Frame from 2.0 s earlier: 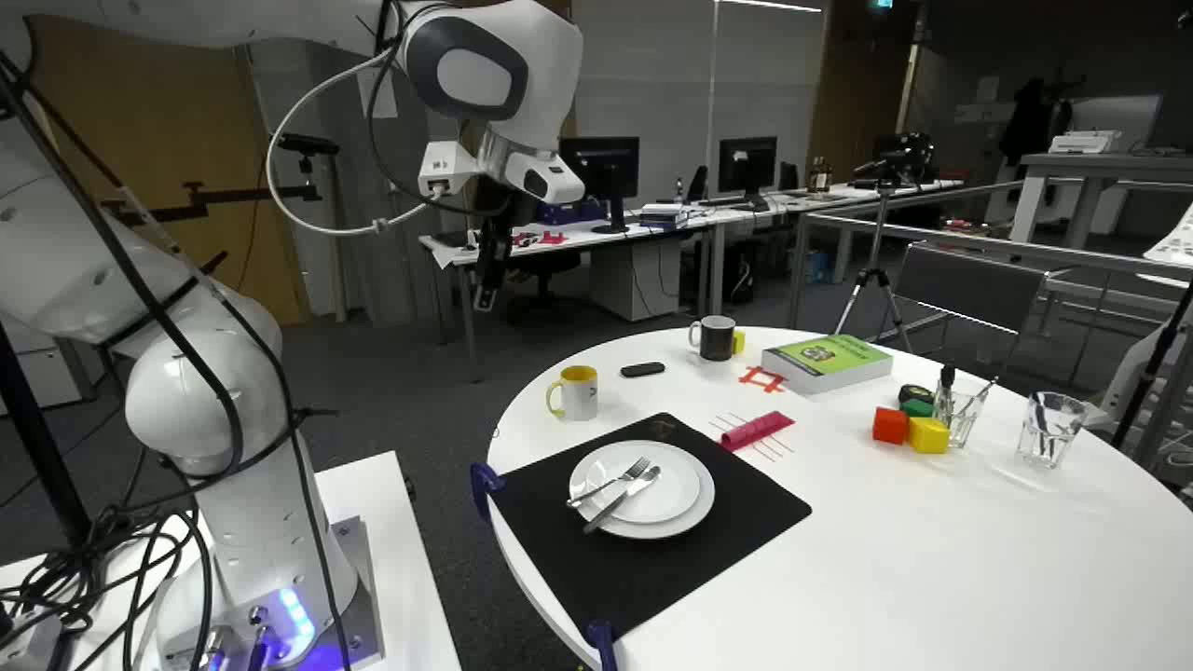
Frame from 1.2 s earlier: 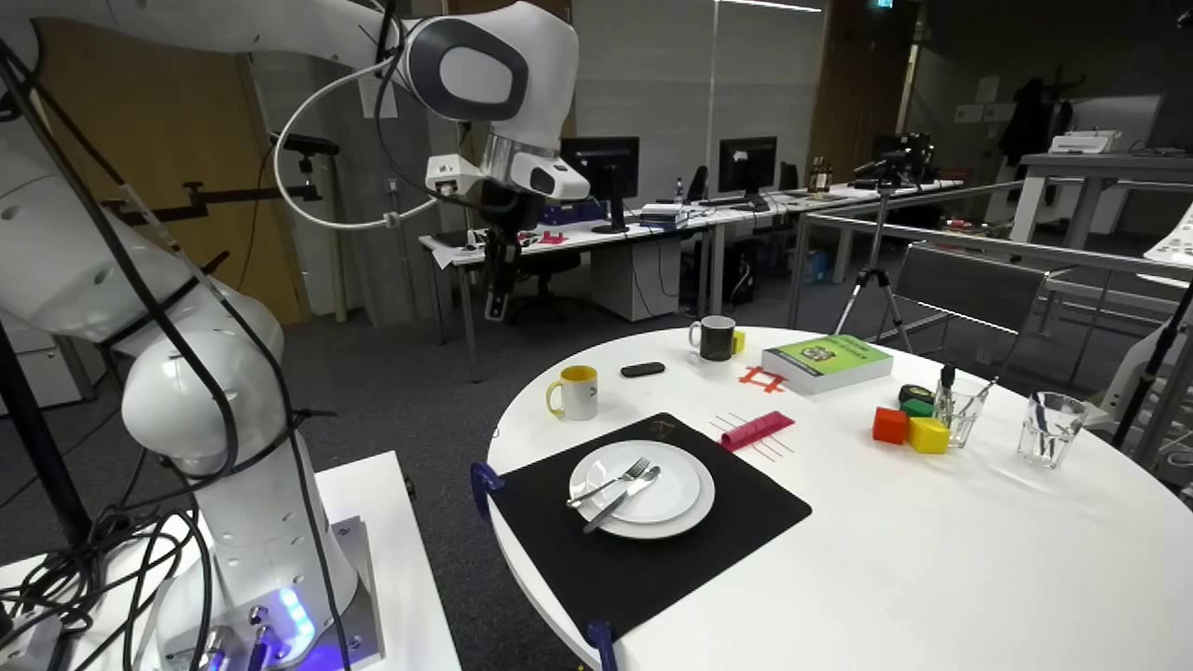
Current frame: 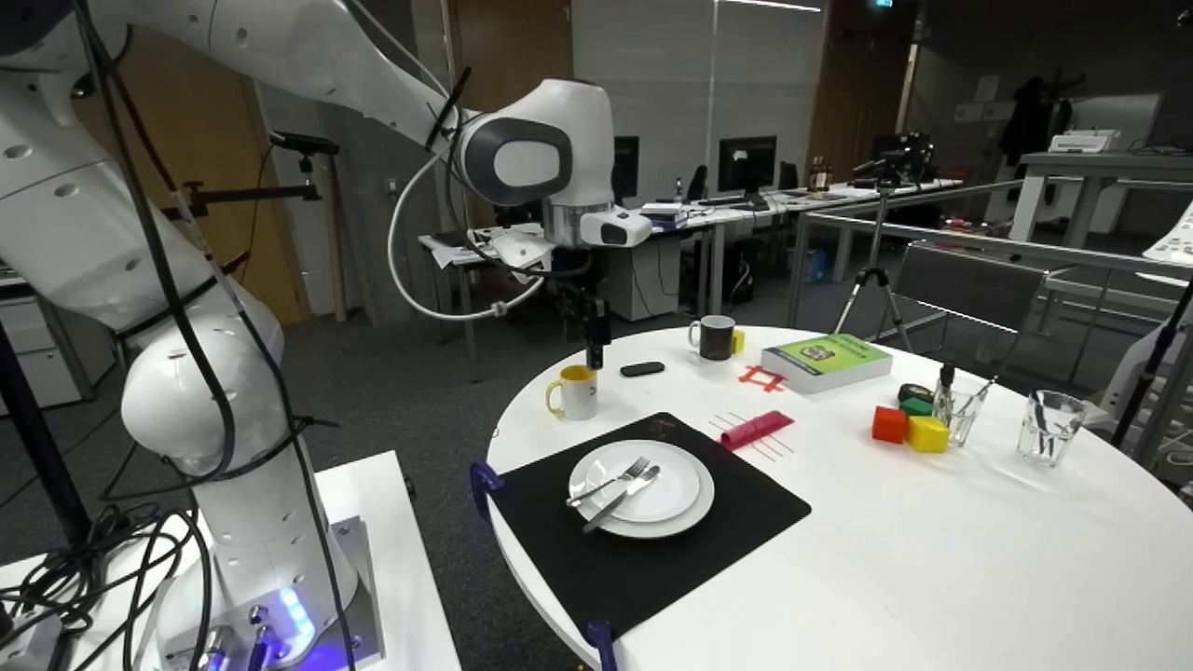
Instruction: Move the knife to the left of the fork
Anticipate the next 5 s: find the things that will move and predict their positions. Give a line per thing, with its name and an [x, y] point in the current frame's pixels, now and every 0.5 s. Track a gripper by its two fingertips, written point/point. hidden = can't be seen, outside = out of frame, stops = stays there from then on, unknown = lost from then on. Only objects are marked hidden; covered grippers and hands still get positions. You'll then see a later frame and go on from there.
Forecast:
gripper: [597, 369]/[575, 344] [603, 370]/[579, 347] [634, 379]/[598, 366] [634, 405]/[591, 394] [633, 413]/[588, 401] [629, 414]/[582, 409] [633, 447]/[580, 443] [631, 476]/[576, 473] [636, 487]/[588, 476] [635, 502]/[590, 488] [635, 513]/[592, 496]

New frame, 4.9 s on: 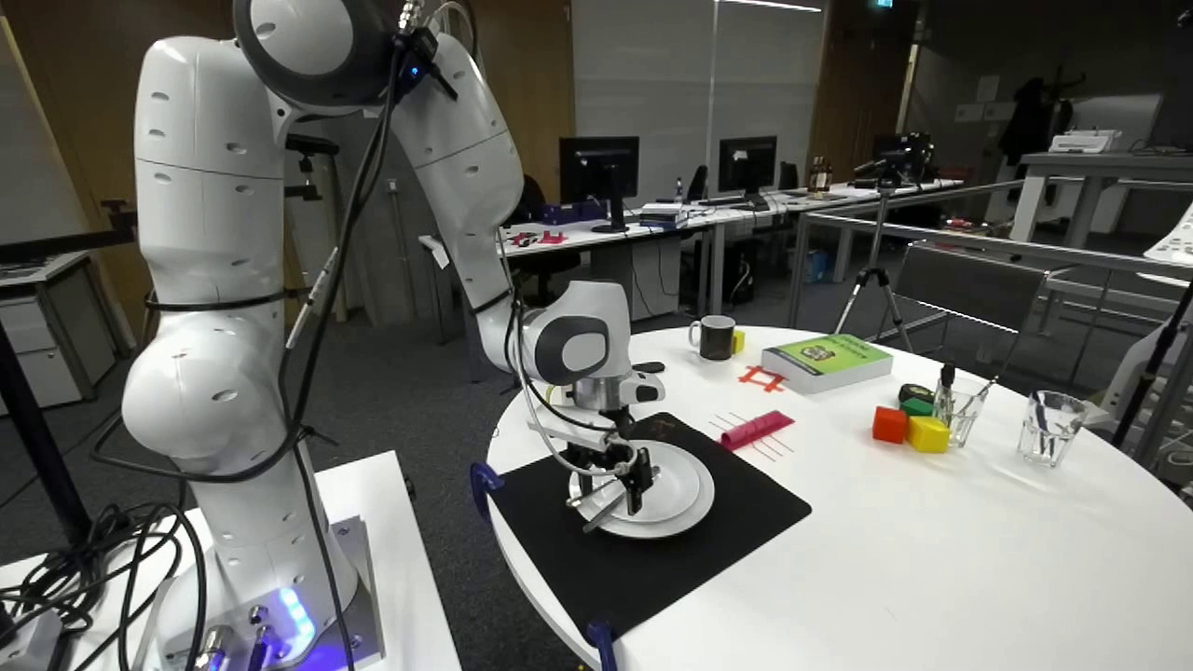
silver table knife: [623, 498] [623, 498] [623, 499] [624, 499] [626, 497] [627, 490] [608, 468] [592, 460] [591, 462] stops
gripper: [634, 511]/[590, 494] [638, 517]/[597, 500] [638, 518]/[601, 503] [628, 514]/[613, 509] [623, 512]/[616, 509] [628, 503]/[620, 500] [603, 476]/[596, 473] [583, 467]/[577, 463] [582, 470]/[577, 465] [586, 476]/[580, 472] [589, 478]/[583, 473]

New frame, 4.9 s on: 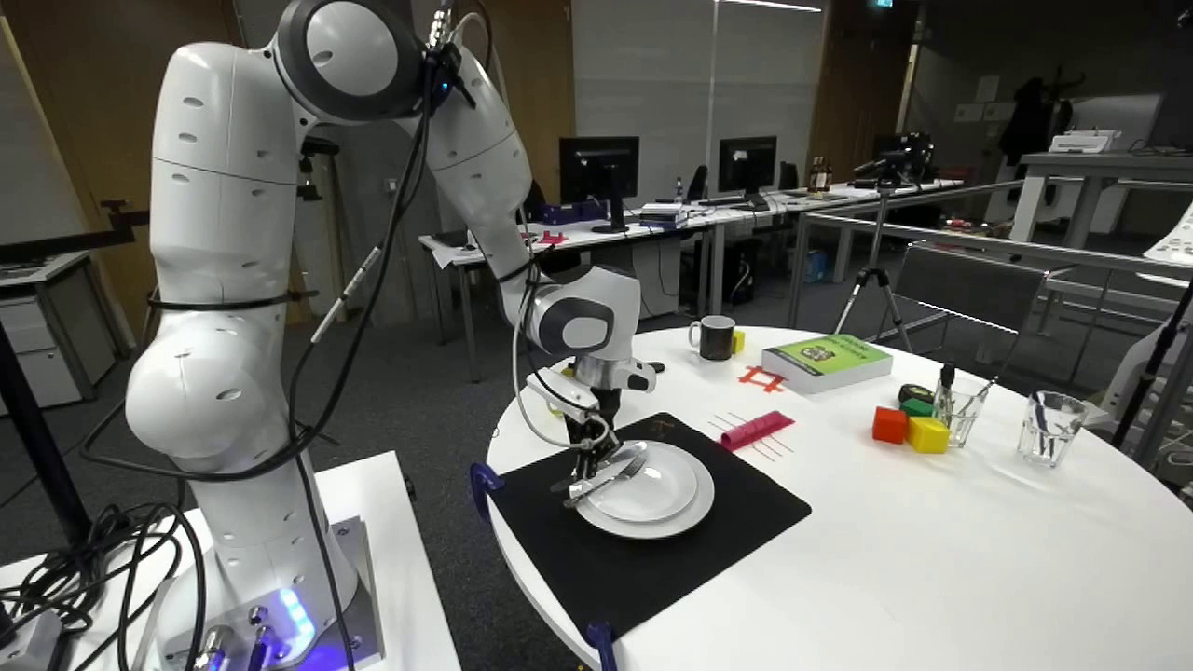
gripper: [589, 477]/[583, 473] [591, 484]/[577, 473] [601, 487]/[570, 463] [609, 496]/[577, 472] [613, 495]/[586, 476] [618, 488]/[600, 476] [621, 492]/[605, 481] [616, 492]/[613, 489] [617, 491]/[615, 490] [624, 499]/[621, 497] [628, 503]/[625, 501]

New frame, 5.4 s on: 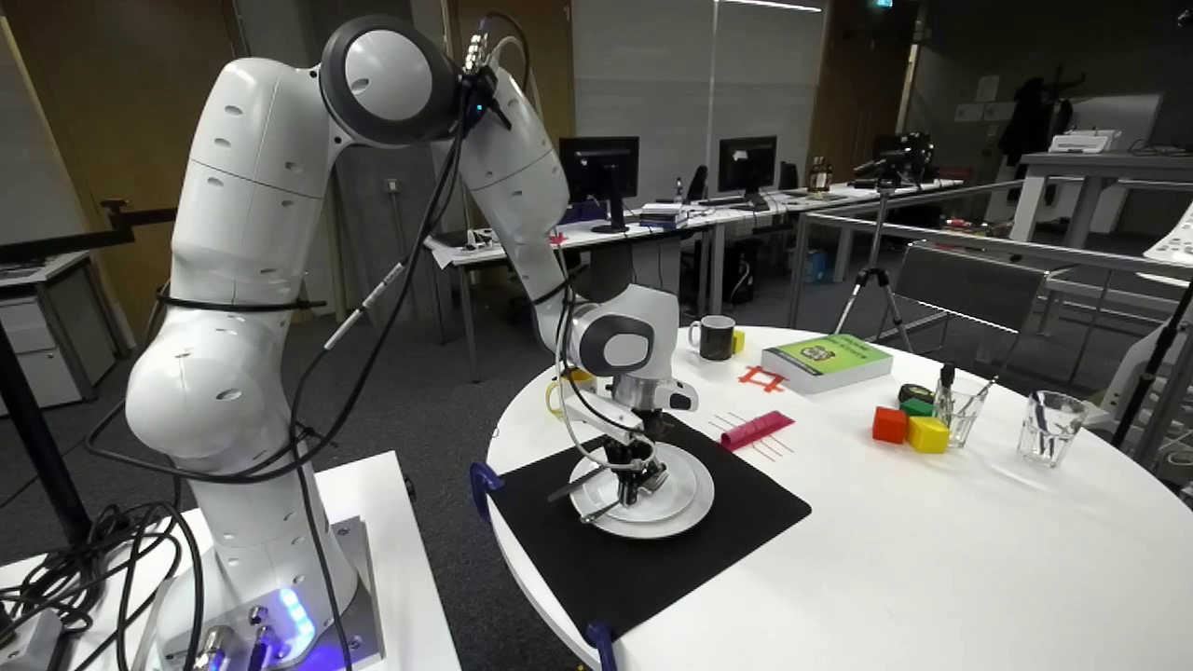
gripper: [629, 504]/[626, 503] [635, 509]/[620, 498] [646, 510]/[612, 486] [647, 499]/[611, 475] [628, 483]/[593, 460] [624, 479]/[590, 455] [624, 481]/[591, 458] [626, 482]/[594, 460] [628, 485]/[597, 463] [619, 483]/[606, 474] [618, 480]/[612, 476]

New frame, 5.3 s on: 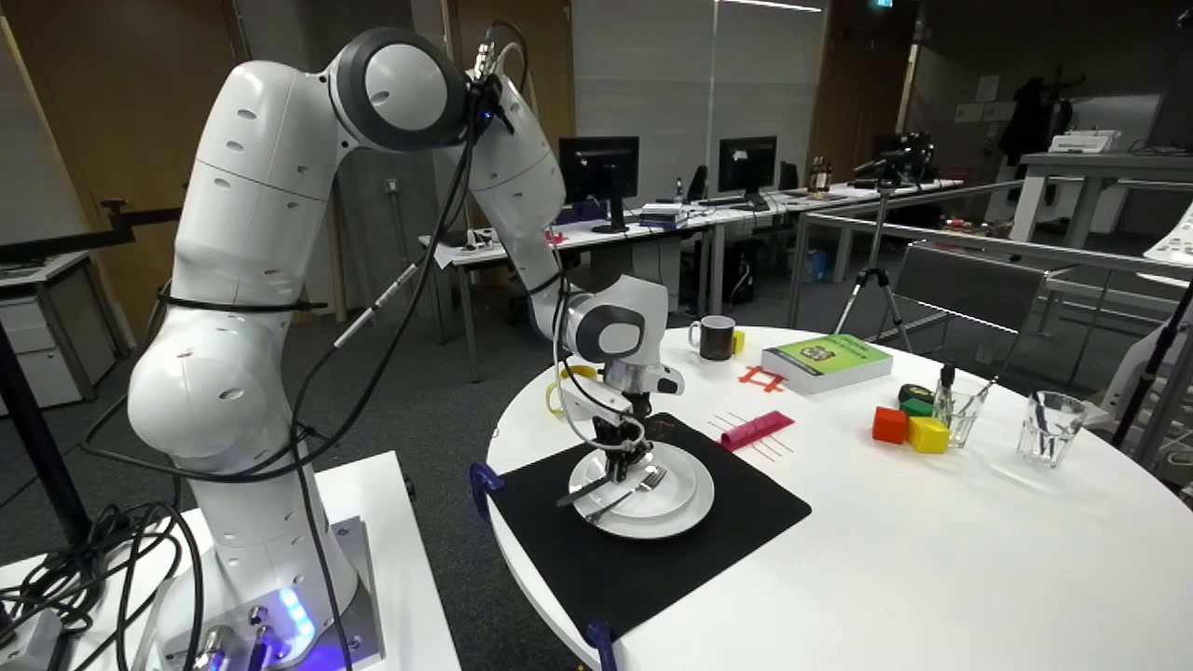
gripper: [619, 481]/[613, 477] [623, 487]/[618, 483] [631, 493]/[611, 480] [639, 493]/[604, 470] [641, 490]/[605, 468] [643, 492]/[610, 468] stops

